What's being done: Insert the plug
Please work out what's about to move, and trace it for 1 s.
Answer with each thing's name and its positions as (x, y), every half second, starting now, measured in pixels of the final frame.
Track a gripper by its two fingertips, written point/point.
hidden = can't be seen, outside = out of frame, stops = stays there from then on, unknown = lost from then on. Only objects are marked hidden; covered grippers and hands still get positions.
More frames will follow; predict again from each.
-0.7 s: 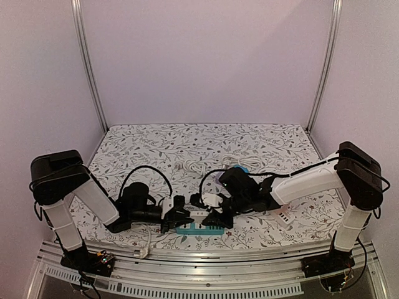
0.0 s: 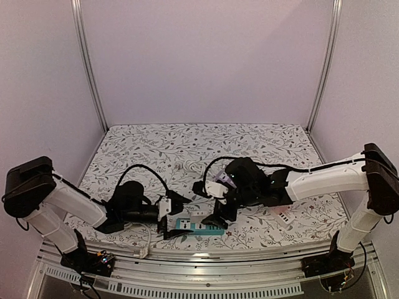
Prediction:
robot's left gripper: (191, 202)/(193, 231) (150, 155)/(165, 180) (74, 152)/(99, 156)
robot's right gripper: (203, 223)/(208, 197) (246, 140)/(268, 132) (326, 147)/(347, 157)

